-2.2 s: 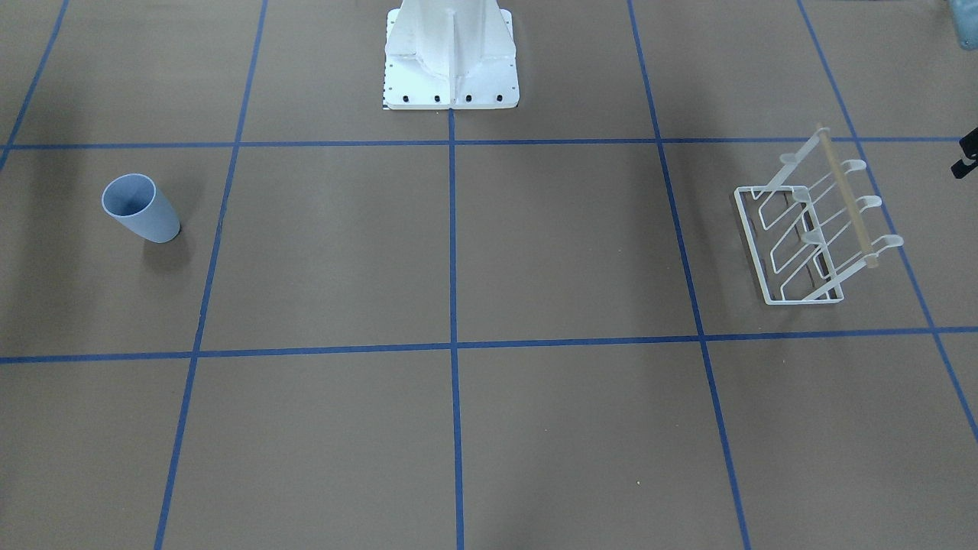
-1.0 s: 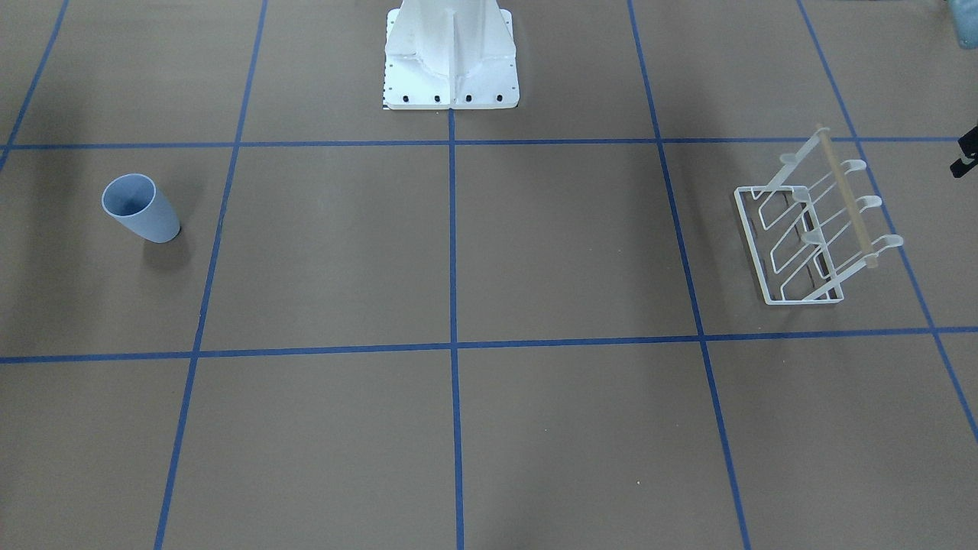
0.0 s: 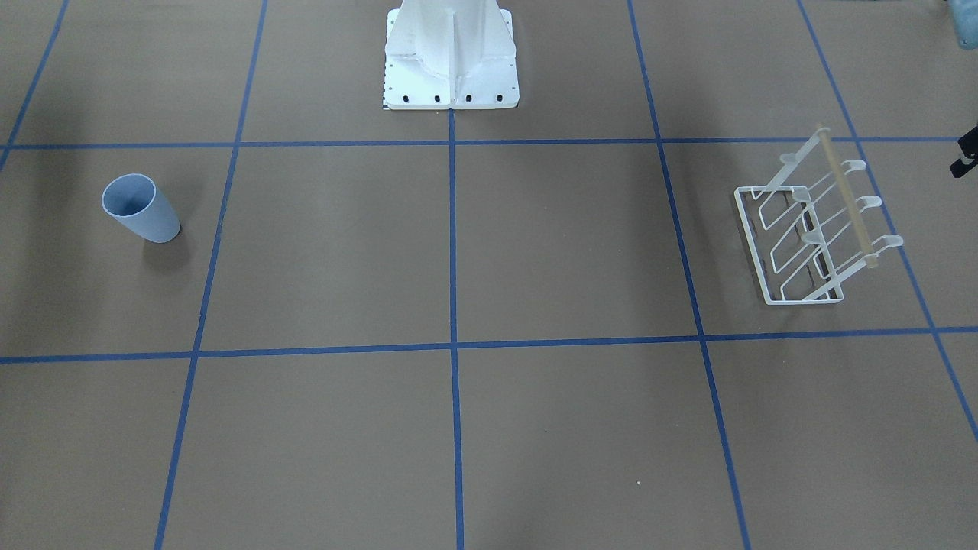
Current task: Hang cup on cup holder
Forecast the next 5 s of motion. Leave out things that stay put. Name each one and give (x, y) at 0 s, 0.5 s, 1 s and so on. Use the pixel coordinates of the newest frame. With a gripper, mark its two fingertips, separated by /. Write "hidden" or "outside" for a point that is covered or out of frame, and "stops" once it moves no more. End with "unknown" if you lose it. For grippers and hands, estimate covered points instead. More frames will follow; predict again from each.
light blue cup: (142, 209) (142, 209) (142, 209) (142, 209) (142, 209) (142, 209) (140, 208) (129, 202) (151, 202) (195, 206) (254, 186)
robot's left gripper: outside/(969, 176) outside/(970, 176) outside/(969, 172) outside/(968, 168) outside/(967, 167) outside/(967, 166) outside/(967, 165) outside/(967, 165) outside/(965, 164) outside/(961, 156) (947, 186)/(888, 174)
robot's right gripper: outside outside outside (92, 171)/(29, 186) (119, 185)/(59, 201) (135, 190)/(79, 205) (134, 200)/(104, 208) (100, 199)/(97, 200) (91, 187)/(89, 188) (129, 192)/(128, 193) (239, 194)/(237, 195)

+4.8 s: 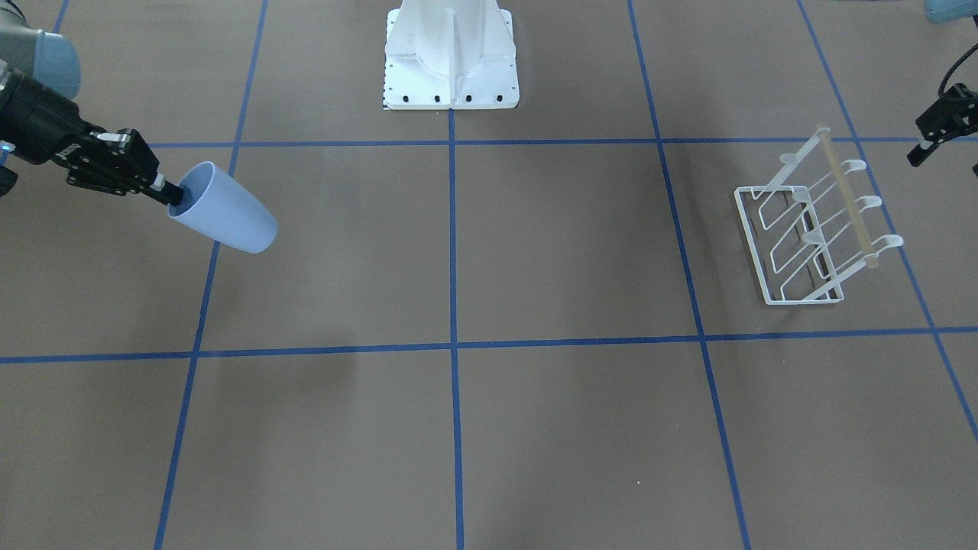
light blue cup: (222, 208) (303, 153) (384, 98) (465, 44) (475, 24) (482, 13) (489, 7) (494, 6) (499, 4) stops
robot's left gripper: outside/(930, 164) (875, 190)/(825, 177) (731, 160)/(695, 141) (629, 133)/(609, 102) (577, 86)/(582, 50) (552, 49)/(574, 18) (536, 31)/(562, 2) (532, 27)/outside (525, 20)/outside (522, 15)/outside (515, 10)/outside
robot's right gripper: (179, 199)/(178, 200) (327, 167)/(325, 168) (393, 107)/(392, 108) (422, 48)/(422, 49) (431, 18)/(430, 20) (435, 9)/(435, 11) outside/(447, 1) outside stops

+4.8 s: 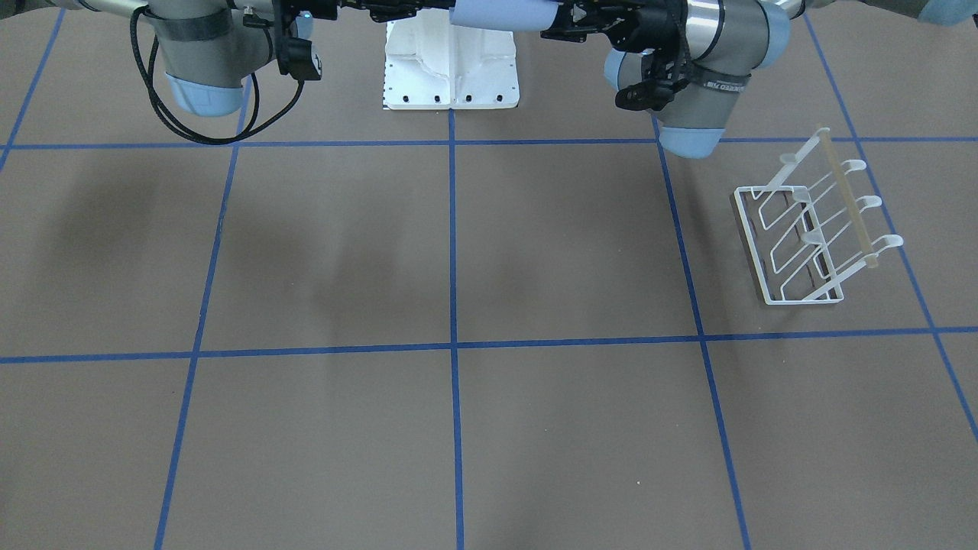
light blue cup: (504, 3) (506, 7) (507, 10) (532, 40) (580, 92) (689, 159) (752, 182) (801, 191) (848, 201) (844, 210) (840, 215)
robot's left gripper: (519, 12)/outside (513, 9)/outside (514, 14)/outside (531, 40)/(554, 6) (593, 95)/(600, 57) (762, 176)/(750, 153) (880, 220)/(846, 206) (910, 203)/(861, 200) (896, 185)/(847, 187) (890, 200)/(841, 203) (887, 202)/(839, 205)
robot's right gripper: outside outside/(451, 13) outside/(416, 35) (348, 33)/(347, 87) (246, 88)/(240, 141) (120, 168)/(92, 210) (18, 230)/outside outside outside outside outside

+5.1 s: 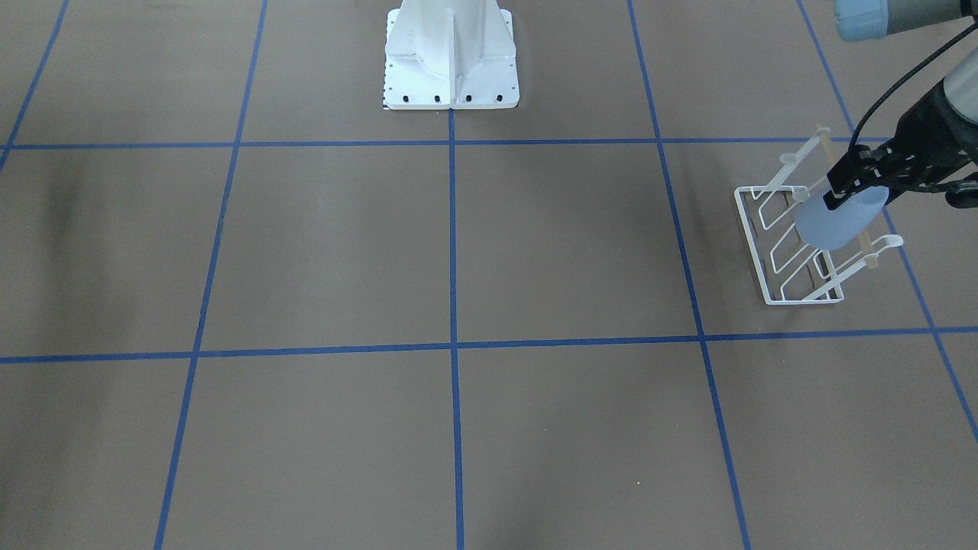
light blue cup: (839, 215) (835, 222) (830, 228) (822, 237) (809, 245) (798, 250) (786, 255) stops
robot's left gripper: (886, 202)/(838, 205) (876, 218)/(831, 220) (873, 224)/(829, 224) (863, 225)/(820, 226) (856, 240)/(814, 240) (855, 242)/(809, 241) (859, 236)/(803, 233) (929, 214)/(865, 207) outside outside outside

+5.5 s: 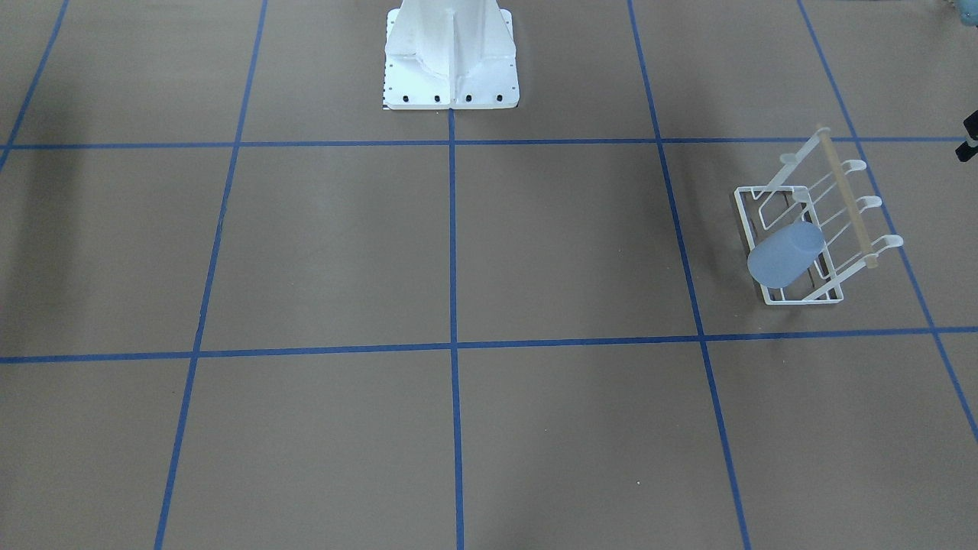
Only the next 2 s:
robot's left gripper: outside/(976, 161) outside outside stops

